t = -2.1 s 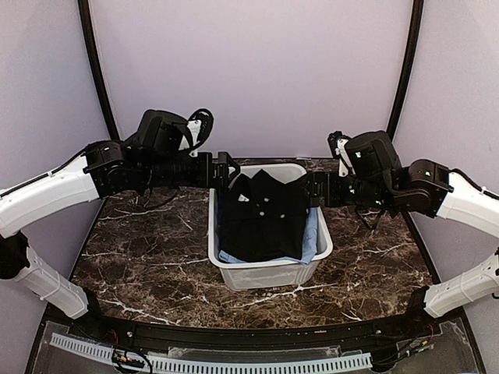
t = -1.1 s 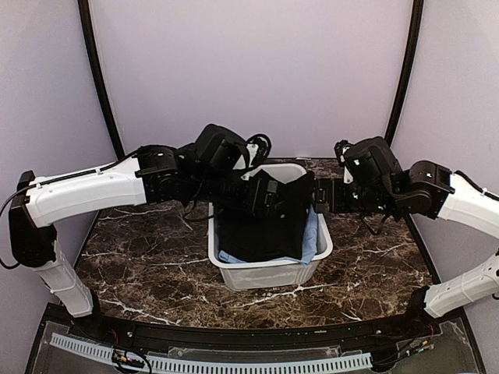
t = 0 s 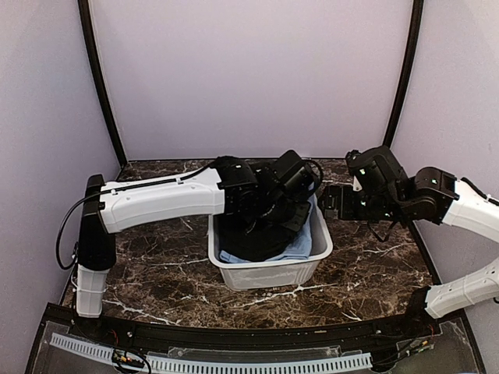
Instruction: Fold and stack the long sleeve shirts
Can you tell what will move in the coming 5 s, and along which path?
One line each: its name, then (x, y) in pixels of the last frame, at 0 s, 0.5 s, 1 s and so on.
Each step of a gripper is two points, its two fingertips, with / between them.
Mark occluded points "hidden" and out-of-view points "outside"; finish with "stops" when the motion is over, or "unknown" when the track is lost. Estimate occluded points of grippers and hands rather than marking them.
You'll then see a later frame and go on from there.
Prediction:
black long sleeve shirt: (260, 221) (261, 218) (265, 219) (262, 221) (256, 208) (185, 161) (147, 173) (178, 227) (193, 236) (197, 238) (197, 238)
white plastic bin: (269, 228) (269, 228) (269, 228) (269, 228) (269, 228) (269, 228) (269, 228) (278, 222) (299, 199) (315, 178) (318, 175)
light blue shirt: (271, 228) (271, 227) (273, 228) (273, 228) (273, 228) (273, 228) (273, 228) (283, 222) (305, 196) (320, 172) (324, 168)
robot's left gripper: (294, 213)/(297, 214) (286, 188)/(293, 190) (285, 190)/(307, 197) (292, 216)/(307, 221) (290, 192)/(292, 193) (178, 80)/(180, 80) (138, 124)/(140, 124) (169, 209)/(171, 209) (194, 215)/(196, 215) (199, 218)/(200, 218) (197, 217)/(199, 217)
robot's right gripper: (319, 202)/(352, 204) (314, 205)/(347, 205) (318, 205)/(351, 206) (328, 199)/(362, 202) (325, 200)/(358, 203) (303, 200)/(334, 200) (272, 201)/(283, 200) (292, 197)/(295, 197) (322, 171)/(324, 171) (341, 155)/(347, 155) (276, 139)/(288, 139)

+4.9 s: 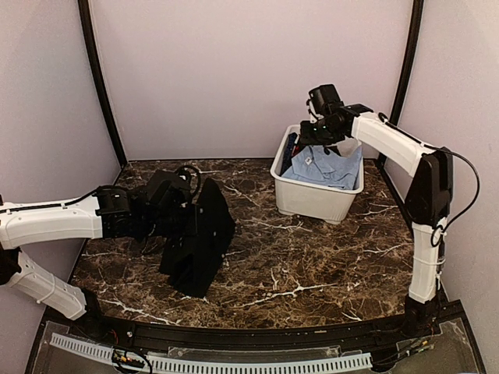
black long sleeve shirt: (197, 238) (197, 238) (197, 238) (198, 238) (200, 240) (230, 252) (276, 265) (299, 273) stops
white plastic bin: (318, 175) (319, 174) (330, 173) (352, 167) (360, 166) stops
light blue shirt: (324, 168) (325, 167) (336, 165) (360, 158) (372, 156) stops
robot's left gripper: (198, 218)/(200, 218) (196, 218)/(198, 218) (197, 218)/(198, 218) (198, 218)/(200, 218) (204, 221)/(205, 221) (246, 234)/(248, 234) (273, 220)/(286, 223) (231, 231)/(251, 231) (217, 250)/(234, 247) (225, 253)/(241, 249) (243, 269)/(257, 265)
robot's right gripper: (302, 139)/(314, 139) (244, 162)/(254, 162) (260, 170)/(271, 169) (302, 168)/(313, 168) (316, 168)/(327, 169) (306, 167)/(321, 168) (308, 162)/(326, 163) (280, 210)/(306, 202) (253, 298)/(279, 279) (271, 284)/(275, 282) (289, 253)/(289, 253)

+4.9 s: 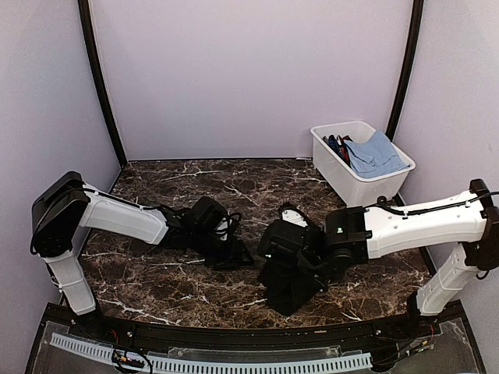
black long sleeve shirt: (296, 272) (297, 273) (300, 269) (301, 270) (305, 267) (310, 264) (268, 257) (243, 249) (214, 243) (213, 247) (222, 253)
robot's left gripper: (239, 267)/(253, 263) (260, 279)/(271, 277) (256, 272)/(257, 272) (246, 260)/(254, 258) (261, 275)/(276, 275) (266, 279)/(282, 280) (235, 269)/(251, 268) (230, 261)/(232, 261) (204, 240)/(206, 239) (216, 240)/(222, 240) (227, 236)/(245, 235)
robot's right gripper: (287, 252)/(287, 252) (297, 256)/(297, 256) (304, 250)/(304, 250) (300, 246)/(300, 246) (322, 268)/(322, 268) (318, 278)/(318, 278) (259, 271)/(259, 271) (248, 265)/(248, 265) (224, 238)/(224, 238) (244, 255)/(256, 255) (262, 249)/(285, 249)

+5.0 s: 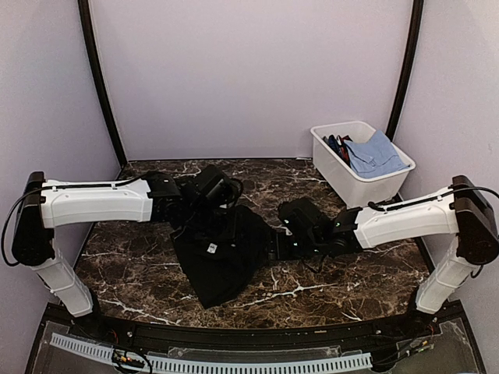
black long sleeve shirt: (223, 253) (223, 254) (224, 255) (224, 255) (224, 255) (224, 255) (225, 255) (226, 255) (229, 254) (241, 246) (242, 248)
robot's left gripper: (227, 235)/(245, 234) (187, 232)/(203, 228) (184, 245)/(200, 241) (194, 245)/(200, 243) (197, 231)/(199, 230) (171, 249)/(183, 244) (180, 260)/(191, 254) (187, 259)/(188, 259) (189, 263)/(189, 263) (198, 276)/(199, 276) (213, 301)/(220, 301)
robot's right gripper: (263, 249)/(285, 249) (259, 256)/(286, 249) (237, 267)/(265, 252) (217, 281)/(243, 262) (231, 271)/(232, 270) (229, 250)/(229, 250) (238, 221)/(239, 221) (208, 276)/(230, 256) (226, 266)/(229, 264) (246, 196)/(247, 195) (250, 178)/(262, 175)

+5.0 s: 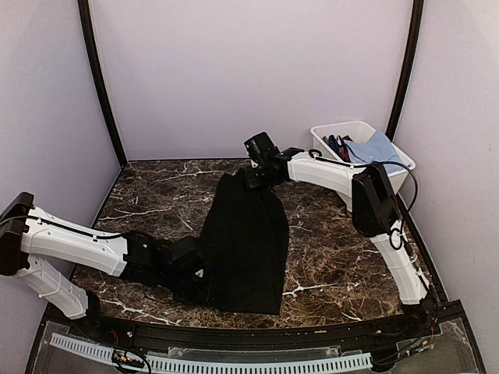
black long sleeve shirt: (242, 248) (242, 248) (242, 248) (242, 248) (242, 248) (242, 248) (242, 248) (242, 250) (240, 260) (239, 266) (239, 266)
robot's left gripper: (212, 300)/(221, 300) (214, 263)/(236, 261) (205, 248)/(226, 247) (212, 257)/(231, 257) (190, 267)/(211, 267) (200, 270)/(211, 270) (207, 269)/(209, 269) (208, 268)/(208, 268) (207, 263)/(207, 263) (195, 266)/(209, 265) (184, 285)/(202, 285)
robot's right gripper: (249, 179)/(263, 175) (252, 165)/(279, 159) (260, 209)/(288, 202) (271, 252)/(298, 244) (259, 272)/(285, 261) (255, 278)/(276, 269) (261, 285)/(267, 282) (257, 299)/(257, 299) (264, 340)/(264, 340) (259, 340)/(274, 324) (259, 300)/(279, 287)

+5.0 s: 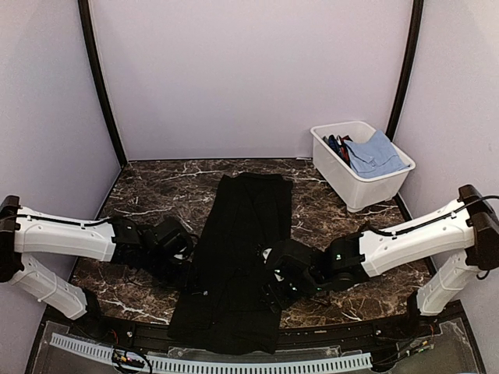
black long sleeve shirt: (239, 266) (239, 266) (239, 266) (239, 266) (239, 266) (239, 266) (239, 266) (238, 266) (238, 263) (241, 255) (241, 242)
robot's left gripper: (183, 288)/(201, 288) (187, 294)/(199, 294) (182, 292)/(195, 293) (184, 292)/(195, 293) (187, 293)/(196, 294) (192, 292)/(192, 292) (192, 264)/(192, 264) (185, 242)/(185, 242) (170, 209)/(170, 209) (131, 157)/(132, 156) (104, 128)/(105, 128)
robot's right gripper: (259, 299)/(280, 286) (252, 300)/(272, 287) (250, 300)/(270, 286) (250, 300)/(270, 286) (250, 301)/(270, 287) (238, 309)/(261, 290) (236, 313)/(257, 294) (248, 294)/(249, 293) (258, 263)/(258, 263) (317, 193)/(317, 193) (366, 137)/(366, 137)

